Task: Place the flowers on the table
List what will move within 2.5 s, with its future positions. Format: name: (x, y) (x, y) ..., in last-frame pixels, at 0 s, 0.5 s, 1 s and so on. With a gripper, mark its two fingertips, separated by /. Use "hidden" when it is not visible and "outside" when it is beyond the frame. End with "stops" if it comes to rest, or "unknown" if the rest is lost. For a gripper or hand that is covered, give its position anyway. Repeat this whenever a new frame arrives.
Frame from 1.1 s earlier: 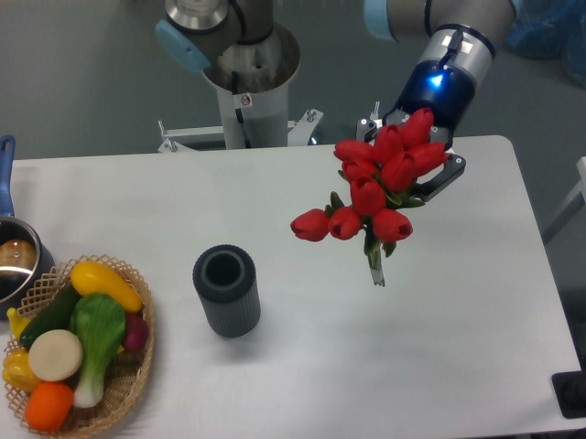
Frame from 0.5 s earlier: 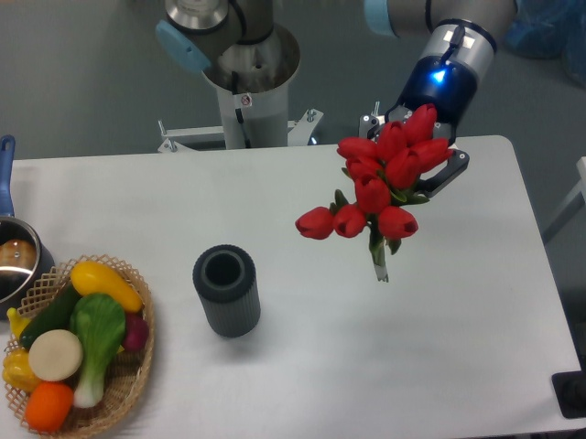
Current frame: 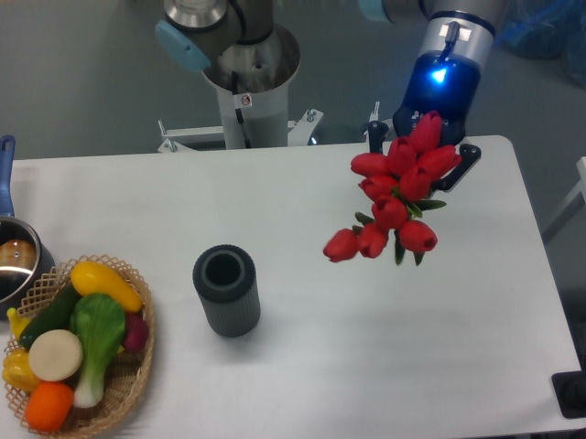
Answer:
red tulip bouquet: (397, 194) (408, 216) (415, 238) (406, 261) (393, 278) (391, 287)
gripper: (407, 215)/(392, 211) (426, 220)/(412, 217) (430, 229)/(420, 227) (418, 256)/(409, 253) (402, 275)/(392, 271) (406, 285)/(388, 277)

